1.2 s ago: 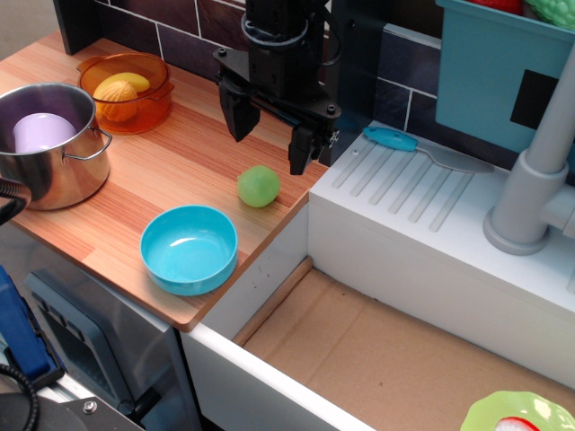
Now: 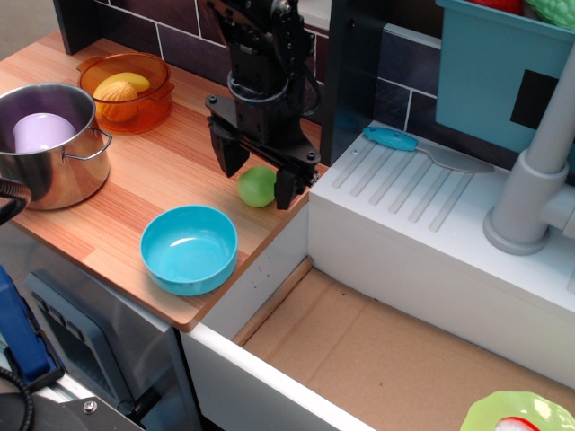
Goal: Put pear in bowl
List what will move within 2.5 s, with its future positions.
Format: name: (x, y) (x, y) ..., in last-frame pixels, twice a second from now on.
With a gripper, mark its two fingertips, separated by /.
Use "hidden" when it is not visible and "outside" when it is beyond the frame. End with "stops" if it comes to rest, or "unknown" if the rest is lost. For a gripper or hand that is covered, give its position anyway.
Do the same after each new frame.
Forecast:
green toy pear: (258, 186) (256, 183) (253, 181) (223, 156) (198, 169) (187, 233)
black robot gripper: (228, 177)/(282, 208) (231, 182)/(278, 208) (234, 187)/(273, 208) (200, 165)/(245, 190) (175, 180)/(223, 206) (161, 188)/(217, 218)

